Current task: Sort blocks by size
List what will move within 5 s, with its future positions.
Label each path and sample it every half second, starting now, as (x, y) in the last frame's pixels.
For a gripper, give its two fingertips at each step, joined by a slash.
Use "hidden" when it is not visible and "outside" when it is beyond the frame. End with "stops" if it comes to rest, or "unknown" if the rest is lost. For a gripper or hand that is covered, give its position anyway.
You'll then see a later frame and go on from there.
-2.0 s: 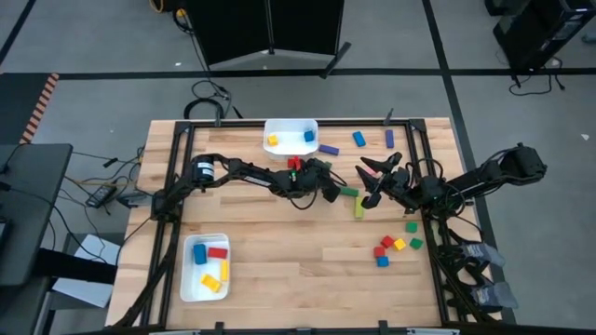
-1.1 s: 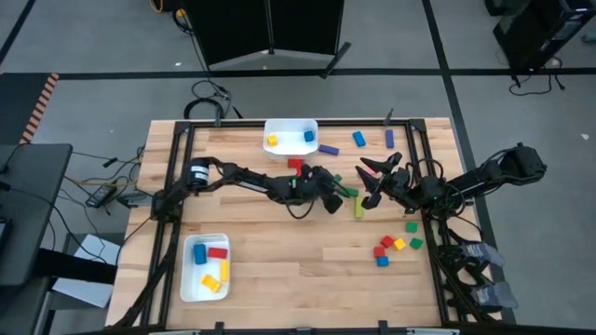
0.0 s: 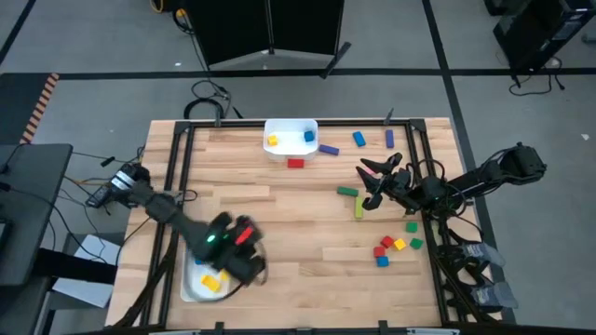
robot's left gripper: (247, 238)/(252, 244) (204, 265)/(210, 270) (202, 267)/(211, 275) (231, 249)/(241, 258) (298, 224)/(304, 236) (330, 223)/(333, 235) (330, 222)/(333, 233) (307, 213)/(308, 223) (296, 213)/(296, 223) stops
robot's right gripper: (356, 167)/(361, 159) (356, 167)/(361, 160) (357, 167)/(361, 160) (351, 170)/(355, 162) (335, 187)/(339, 177) (373, 219)/(377, 209) (383, 235)/(389, 222) (385, 237)/(391, 223) (392, 226)/(402, 216) (383, 238)/(391, 226) (384, 242)/(392, 227)

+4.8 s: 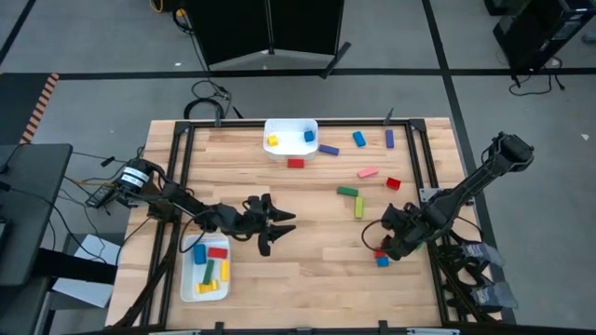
small red cube: hidden (386, 242) (373, 231) (359, 220) (346, 209) (321, 161) (306, 134) (307, 141) (307, 148) stops
robot's left gripper: (295, 216)/(296, 226) (295, 216)/(296, 226) (295, 216)/(296, 226) (295, 214)/(295, 225) (295, 210)/(294, 221) (293, 206)/(292, 217) (293, 201)/(293, 212) (292, 188)/(298, 196) (294, 173)/(304, 178) (289, 166)/(307, 173) (293, 168)/(311, 175)
robot's right gripper: (384, 241)/(392, 227) (383, 244)/(392, 229) (384, 246)/(391, 233) (380, 240)/(384, 233) (339, 210)/(342, 203) (313, 148)/(318, 142) (296, 129)/(303, 121) (318, 138)/(323, 127) (336, 180)/(337, 168) (339, 186)/(340, 174) (340, 185)/(341, 173)

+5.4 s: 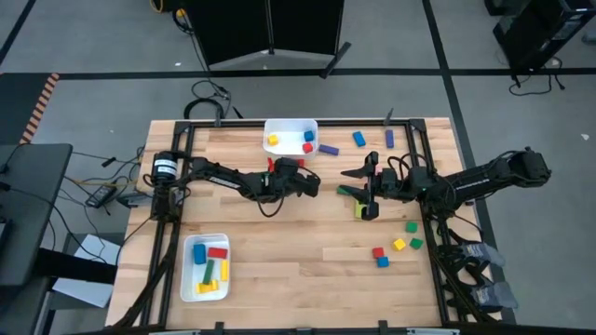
robot's left gripper: (297, 168)/(315, 174) (285, 173)/(305, 177) (287, 172)/(307, 176) (285, 172)/(306, 176) (285, 171)/(305, 175) (285, 168)/(305, 172) (285, 166)/(306, 169) (285, 165)/(305, 168) stops

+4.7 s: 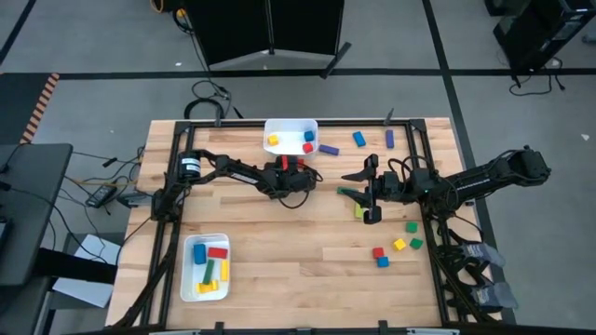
red rectangular block: (295, 163) (298, 170) (300, 177) (306, 187) (300, 199) (281, 228) hidden hidden hidden hidden hidden
robot's left gripper: (285, 165)/(303, 168) (287, 167)/(302, 170) (293, 178)/(308, 183) (299, 185)/(313, 193) (293, 193)/(305, 207) (257, 247)/(261, 265) (200, 257)/(209, 273) (201, 254)/(215, 275) (261, 233)/(272, 256) (266, 226)/(278, 246) (265, 226)/(275, 249)

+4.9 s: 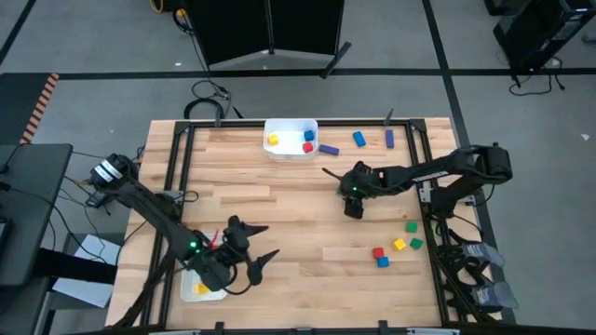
dark green long block: (347, 192) (347, 192) (315, 197) (267, 230) (228, 254) (214, 257) hidden hidden hidden hidden (216, 275)
robot's left gripper: (269, 228)/(279, 250) (235, 226)/(246, 251) (227, 230)/(238, 256) (229, 226)/(241, 252) (229, 226)/(241, 252) (229, 226)/(241, 252) (229, 226)/(241, 252) (232, 230)/(243, 256) (258, 227)/(268, 251) (284, 220)/(295, 242) (292, 211)/(302, 233)
robot's right gripper: (344, 199)/(347, 186) (343, 198)/(344, 192) (310, 203)/(310, 197) (266, 236)/(265, 228) (222, 261)/(220, 254) (207, 262)/(206, 255) (206, 261)/(204, 248) (215, 240)/(215, 233) (288, 197)/(289, 193) (343, 188)/(344, 188) (360, 198)/(360, 198)

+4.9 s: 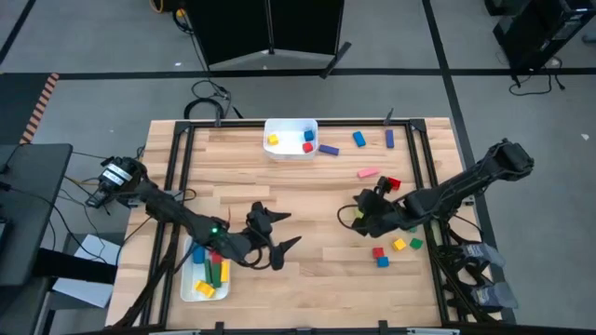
lime green long block: (359, 212) (359, 212) hidden hidden (333, 219) (285, 231) (234, 255) (218, 262) (203, 269) stops
robot's left gripper: (291, 214)/(301, 236) (286, 209)/(297, 231) (275, 210)/(285, 234) (263, 213)/(275, 237) (262, 217)/(273, 241) (265, 220)/(273, 248) (260, 220)/(262, 251) (259, 217)/(262, 247) (254, 210)/(263, 237) (277, 195)/(288, 216) (277, 194)/(289, 215)
robot's right gripper: (355, 198)/(355, 198) (366, 202)/(369, 199) (356, 216)/(367, 207) (351, 219)/(363, 211) (341, 222)/(345, 218) (282, 237)/(284, 231) (225, 261)/(225, 254) (213, 264)/(212, 251) (257, 220)/(259, 209) (335, 185)/(339, 175) (375, 188)/(383, 178)

